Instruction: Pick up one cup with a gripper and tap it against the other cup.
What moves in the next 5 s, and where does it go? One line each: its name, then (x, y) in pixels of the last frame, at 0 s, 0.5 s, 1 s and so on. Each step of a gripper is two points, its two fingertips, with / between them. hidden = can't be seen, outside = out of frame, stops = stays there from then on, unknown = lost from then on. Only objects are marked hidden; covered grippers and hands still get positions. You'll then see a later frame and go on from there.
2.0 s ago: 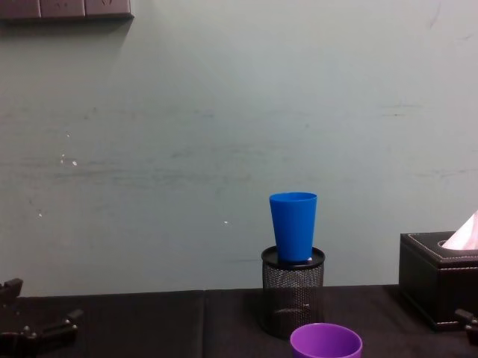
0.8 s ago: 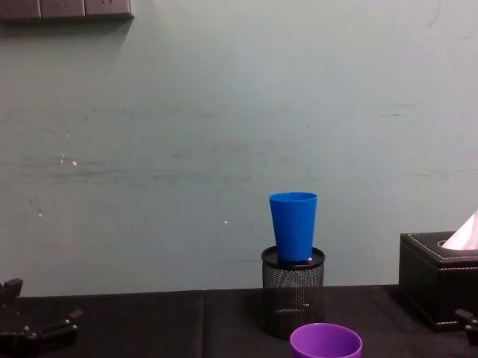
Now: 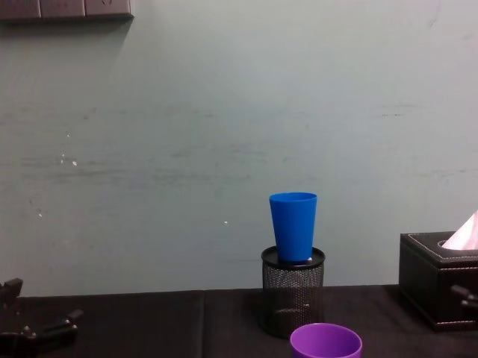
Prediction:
purple plastic cup: (326, 355) (326, 355) (326, 355) (326, 355) (326, 355) (326, 355) (325, 355) (324, 355) (324, 355) (324, 350) (324, 323)
robot's right gripper: (456, 294)/outside (434, 313)/outside outside/(425, 339) outside/(384, 344) outside/(350, 340) outside/(329, 338) outside/(320, 334) outside/(319, 335) outside/(316, 337) (292, 357)/(318, 328) (289, 319)/(315, 293)

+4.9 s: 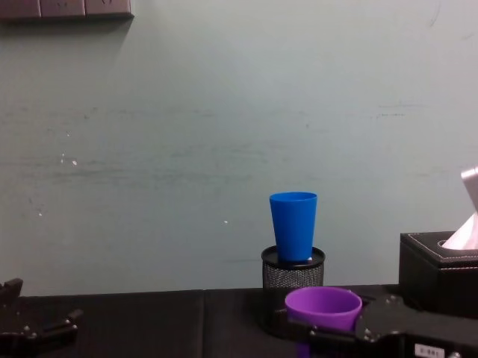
purple plastic cup: (323, 333) (328, 283) (328, 258) (326, 252) stops
robot's right gripper: (290, 329)/(315, 302) (294, 265)/(319, 246) (293, 236)/(317, 221) (291, 231)/(315, 215) stops

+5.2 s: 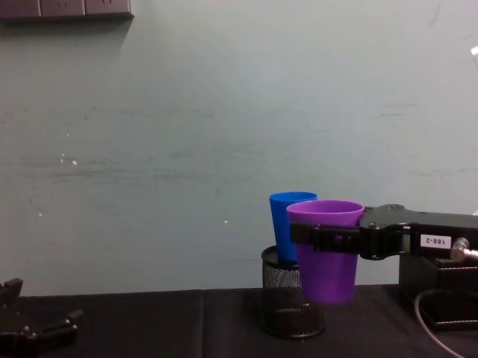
purple plastic cup: (326, 251) (325, 256) (319, 255) (313, 247) (313, 240) (311, 235) (309, 229) (307, 225) (305, 222) stops
robot's right gripper: (292, 231)/(315, 216) (291, 235)/(314, 220) (287, 236)/(312, 222) (284, 227)/(311, 217) (282, 223)/(309, 215) (280, 215)/(306, 207) (282, 209)/(308, 202) (280, 209)/(307, 202) (278, 203)/(305, 197) stops

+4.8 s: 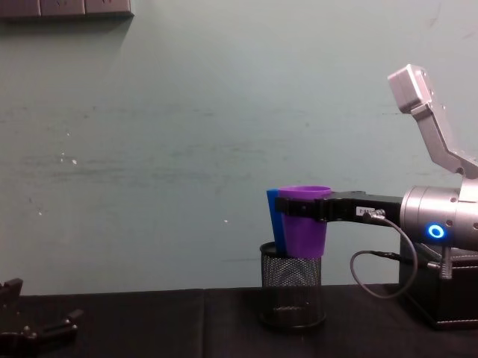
purple plastic cup: (305, 222) (305, 222) (305, 222) (305, 222) (305, 222) (305, 222) (305, 222) (305, 222) (306, 226) (310, 240) (333, 267)
robot's right gripper: (278, 203)/(305, 197) (278, 204)/(305, 198) (278, 204)/(305, 198) (278, 204)/(305, 198) (278, 204)/(305, 198) (278, 204)/(305, 198) (278, 204)/(305, 198) (278, 204)/(305, 198) (278, 204)/(305, 198) (281, 219)/(308, 212) (300, 245)/(327, 234)

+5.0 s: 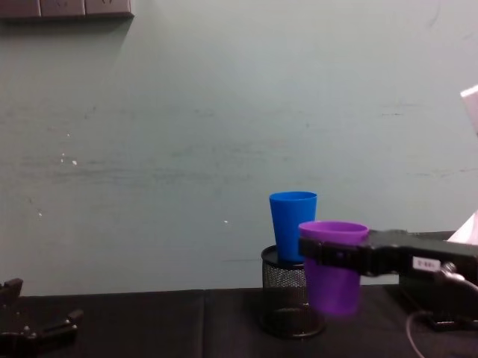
purple plastic cup: (333, 267) (349, 315) (348, 335) (347, 349) (347, 352) (347, 353) stops
robot's right gripper: (300, 245)/(327, 234) (315, 300)/(339, 280) (318, 337)/(339, 312) (315, 350)/(336, 325) (314, 357)/(335, 333) outside/(337, 332) outside/(340, 329) (318, 321)/(349, 289) (364, 255)/(411, 241) (401, 296)/(457, 287) (401, 298)/(456, 289)

